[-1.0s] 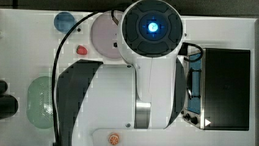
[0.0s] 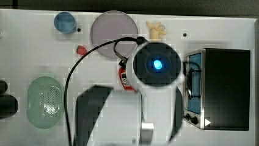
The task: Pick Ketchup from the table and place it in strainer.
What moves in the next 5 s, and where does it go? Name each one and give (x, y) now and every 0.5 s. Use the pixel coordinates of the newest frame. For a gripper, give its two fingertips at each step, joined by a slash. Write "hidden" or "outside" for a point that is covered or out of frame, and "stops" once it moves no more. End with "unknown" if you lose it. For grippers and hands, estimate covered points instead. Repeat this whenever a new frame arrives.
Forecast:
red ketchup bottle: (127, 81) (127, 81) (127, 81) (127, 81) (127, 81) hidden (117, 90) (77, 96) (39, 102) hidden (48, 103)
robot gripper: (132, 79)/(163, 76) (125, 78)/(150, 73) (121, 80)/(141, 74) (121, 82)/(136, 77) (122, 83)/(132, 79) (121, 82)/(133, 78) (111, 86)/(125, 83) (70, 94)/(85, 93) (33, 101)/(47, 100) (33, 103)/(44, 103) (40, 102)/(54, 102)

